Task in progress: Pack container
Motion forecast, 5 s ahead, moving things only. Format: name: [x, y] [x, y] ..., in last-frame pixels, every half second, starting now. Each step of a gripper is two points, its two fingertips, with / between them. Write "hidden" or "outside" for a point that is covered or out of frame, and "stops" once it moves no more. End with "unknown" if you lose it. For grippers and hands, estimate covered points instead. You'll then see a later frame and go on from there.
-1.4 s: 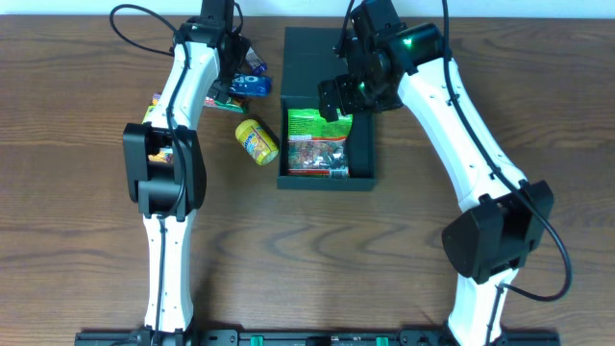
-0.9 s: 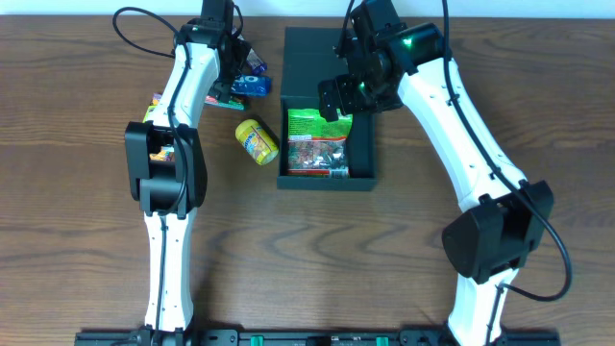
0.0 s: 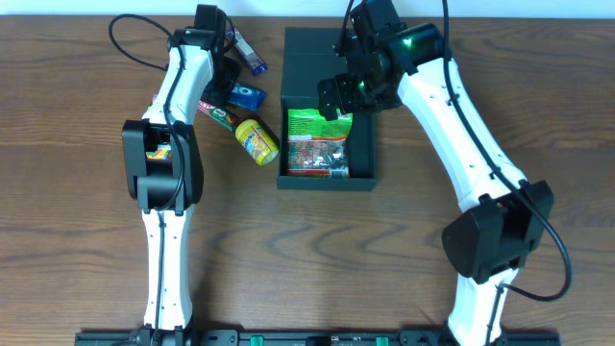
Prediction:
blue Oreo pack: [238, 93] [249, 85] [260, 77] [279, 83] [313, 110] [346, 136] [359, 147] stops
robot's left gripper: [220, 103]/[229, 82] [220, 93]/[227, 80] [211, 57]/[222, 45] [280, 79]/[296, 73] [347, 129]/[363, 129] [352, 139]/[368, 140] [340, 138]/[380, 140] [345, 144]/[346, 144] [346, 170]/[348, 171] [351, 162]/[352, 163] [370, 161]/[371, 161]
robot's right gripper: [321, 110]/[366, 103] [337, 103]/[383, 98] [399, 94]/[445, 101] [467, 94]/[511, 112] [492, 93]/[535, 114] stops

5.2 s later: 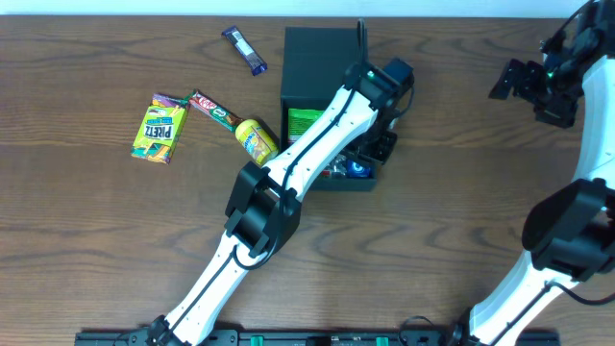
dark blue snack bar: [245, 50] [245, 50] [245, 50] [245, 50] [245, 50] hidden hidden [223, 62] stops
robot's left gripper: [368, 165]/[369, 166] [361, 176]/[362, 176] [272, 51]/[296, 45] [233, 53]/[261, 22] [239, 32]/outside [245, 47]/[268, 16] [235, 64]/[262, 38] [172, 20]/outside [104, 57]/[153, 35] [109, 99]/[157, 101] [143, 116]/[183, 126]

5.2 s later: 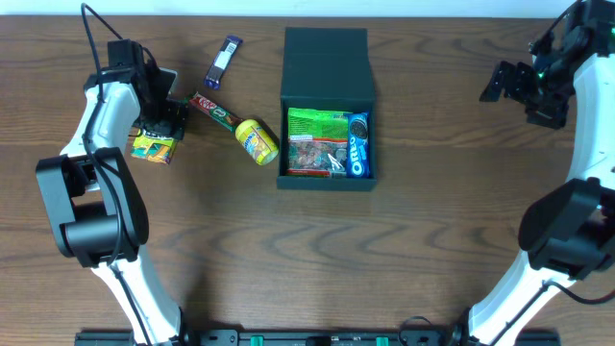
green Pretz box: [160, 128] [160, 129] [160, 129] [161, 130] [163, 130] [172, 109] [207, 98] [279, 121] [309, 132] [311, 140] [311, 144]
robot's left gripper: [143, 119]/[182, 129] [143, 124]/[181, 131] [146, 128]/[184, 135] [145, 127]/[184, 134] [149, 128]/[181, 132] [155, 109]/[187, 112] [192, 89]/[225, 95] [278, 107]/[308, 122] [299, 130]/[329, 137] [295, 131]/[331, 135] [307, 123]/[338, 125]
robot's right gripper: [483, 97]/[526, 118] [465, 97]/[509, 115] [462, 97]/[506, 115] [462, 97]/[506, 115] [462, 97]/[506, 115] [462, 97]/[506, 115] [470, 97]/[515, 114] [511, 96]/[555, 118] [514, 96]/[559, 119] stops

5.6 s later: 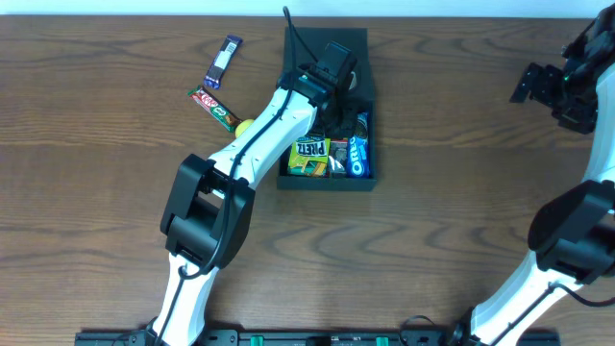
robot's left gripper: [344, 130]/[344, 131] [338, 144]/[338, 144] [322, 142]/[323, 142] [277, 78]/[278, 78] [231, 91]/[231, 90] [233, 102]/[234, 102] [244, 153]/[255, 125] [243, 140]/[261, 104] [238, 147]/[263, 117] [236, 155]/[262, 128] [238, 154]/[260, 133]

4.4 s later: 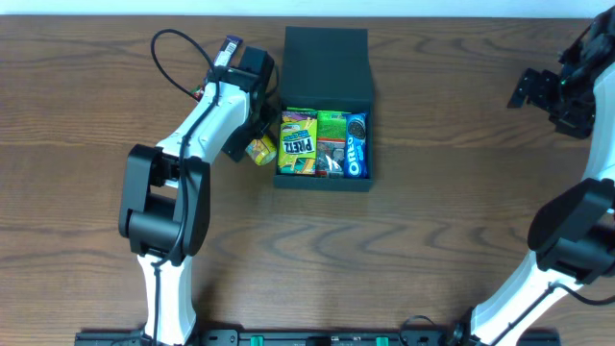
yellow candy bottle: [257, 141] [255, 144] [265, 143] [294, 138] [322, 134] [338, 132] stops
robot's left gripper: [236, 153]/[262, 124] [237, 155]/[261, 132] [240, 151]/[257, 136] [242, 91]/[265, 82] [333, 118]/[356, 124] [325, 120]/[362, 125] [304, 106]/[347, 110] [189, 20]/[232, 30] [201, 45]/[237, 59] [204, 54]/[240, 68] [205, 63]/[241, 76]

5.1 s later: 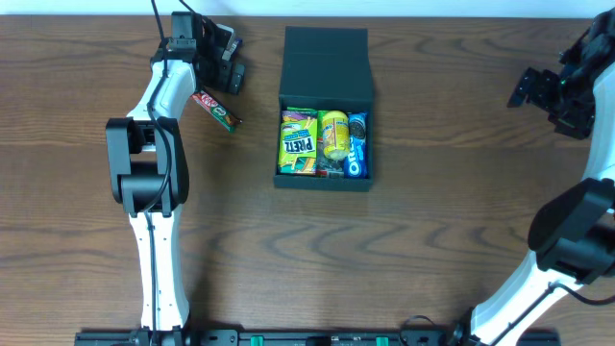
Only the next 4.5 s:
dark blue snack bar: [223, 62] [226, 54] [232, 39] [236, 27] hidden [357, 128] [357, 134] [357, 143] stops
robot's left gripper: [206, 66]/[241, 79] [213, 68]/[234, 74] [219, 68]/[228, 70] [249, 41]/[257, 39] [331, 113]/[340, 112] [346, 140]/[356, 140] [361, 156]/[370, 156] [353, 152]/[385, 156] [185, 68]/[232, 51] [176, 117]/[211, 93]
robot's right gripper: [511, 104]/[554, 128] [511, 104]/[554, 128] [511, 104]/[554, 128] [517, 105]/[561, 129] [531, 105]/[576, 129] [532, 103]/[577, 128] [530, 101]/[574, 126] stops

